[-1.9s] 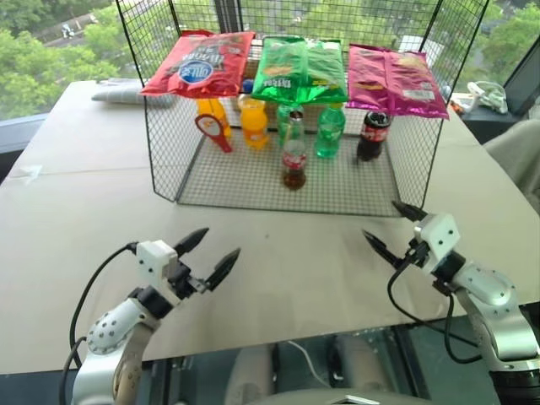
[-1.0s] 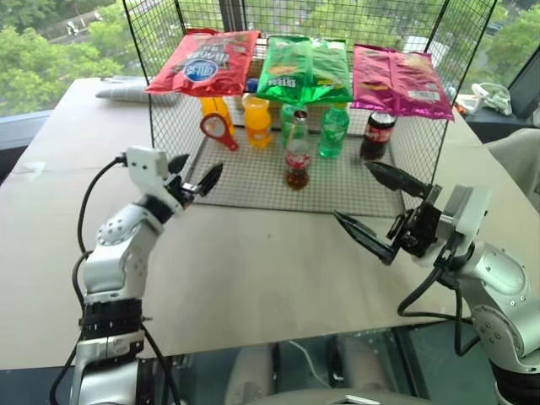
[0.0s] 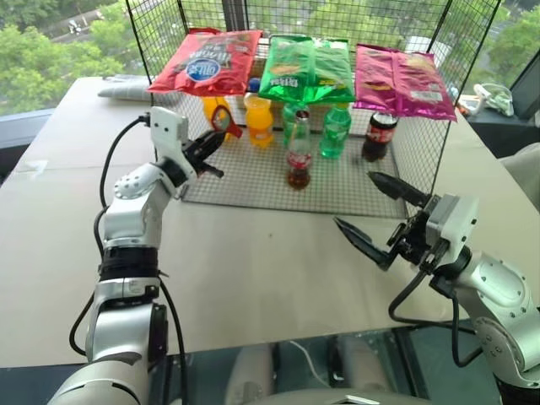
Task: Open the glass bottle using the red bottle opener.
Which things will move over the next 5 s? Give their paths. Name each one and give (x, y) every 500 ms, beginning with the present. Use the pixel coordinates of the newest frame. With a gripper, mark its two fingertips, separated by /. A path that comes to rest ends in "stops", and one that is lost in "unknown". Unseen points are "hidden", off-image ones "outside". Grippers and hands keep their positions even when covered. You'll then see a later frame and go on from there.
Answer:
red bottle opener: (225, 122) (241, 155) (264, 182) (284, 195) (296, 204) (292, 212) (289, 223) (291, 226) (293, 228) (314, 212) (335, 195)
left gripper: (220, 130)/(226, 133) (234, 162)/(239, 165) (254, 191)/(259, 194) (273, 202)/(277, 207) (284, 210)/(289, 215) (281, 218)/(285, 223) (278, 225)/(282, 231) (279, 227)/(284, 234) (281, 229)/(285, 236) (264, 186)/(281, 202) (262, 149)/(287, 170)
right gripper: (333, 217)/(367, 172) (325, 225)/(353, 186) (312, 228)/(333, 197) (299, 234)/(317, 204) (293, 240)/(308, 211) (296, 243)/(306, 220) (297, 247)/(302, 239) (295, 249)/(299, 240) (292, 250)/(296, 242) (308, 232)/(314, 225) (326, 213)/(332, 208)

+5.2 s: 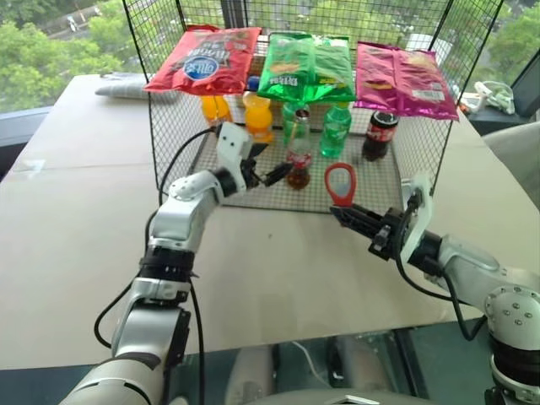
red bottle opener: (341, 191) (342, 191) (342, 191) (329, 194) (318, 195) (321, 192) (327, 189) (325, 185) (304, 175) (296, 167) (289, 165)
glass cola bottle: (299, 153) (292, 159) (282, 168) (270, 191) (274, 205) stops
red bottle cap: (302, 113) (292, 119) (277, 126) (265, 153) (272, 172) (271, 170) (269, 168) (267, 165) (266, 168) (269, 165) (270, 165)
left gripper: (268, 144)/(294, 165) (276, 150)/(299, 171) (278, 155)/(301, 177) (272, 175)/(295, 197) (276, 179)/(301, 206) (273, 176)/(298, 204) (273, 176)/(294, 199) (273, 178)/(290, 193) stops
right gripper: (330, 208)/(337, 203) (330, 209)/(337, 204) (331, 209)/(337, 204) (321, 212)/(328, 207) (312, 212)/(318, 206) (314, 209)/(321, 203) (320, 206)/(327, 201) (319, 202)/(326, 196) (306, 188)/(312, 179) (302, 173)/(305, 163) (298, 167)/(300, 157)

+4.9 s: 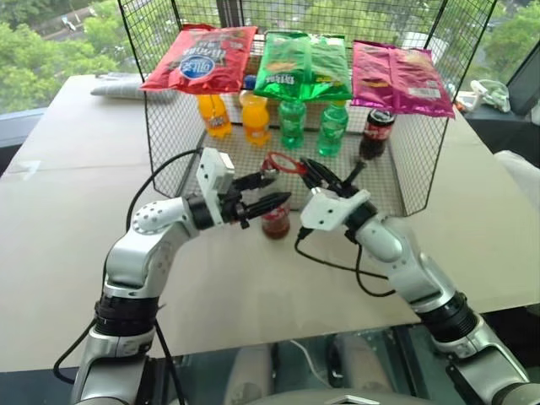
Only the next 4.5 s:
red bottle opener: (290, 165) (285, 163) (285, 163) (285, 161) (287, 160) (296, 142) (314, 178) (334, 229) (335, 234) (334, 234)
red bottle cap: (270, 165) (269, 164) (269, 164) (270, 164) (273, 164) (285, 144) hidden hidden (334, 225) (334, 225)
left gripper: (276, 177)/(292, 193) (277, 175)/(292, 189) (277, 175)/(292, 189) (277, 175)/(292, 191) (281, 175)/(296, 191) (283, 174)/(298, 191) (279, 177)/(295, 194) (276, 180)/(293, 197) (269, 180)/(288, 202) (260, 180)/(283, 208)
right gripper: (299, 168)/(301, 158) (295, 166)/(297, 156) (294, 165)/(297, 156) (295, 161)/(297, 151) (298, 157)/(299, 148) (306, 141)/(307, 131) (314, 186)/(321, 176) (319, 250)/(333, 239) (319, 238)/(346, 216) (322, 216)/(351, 187)

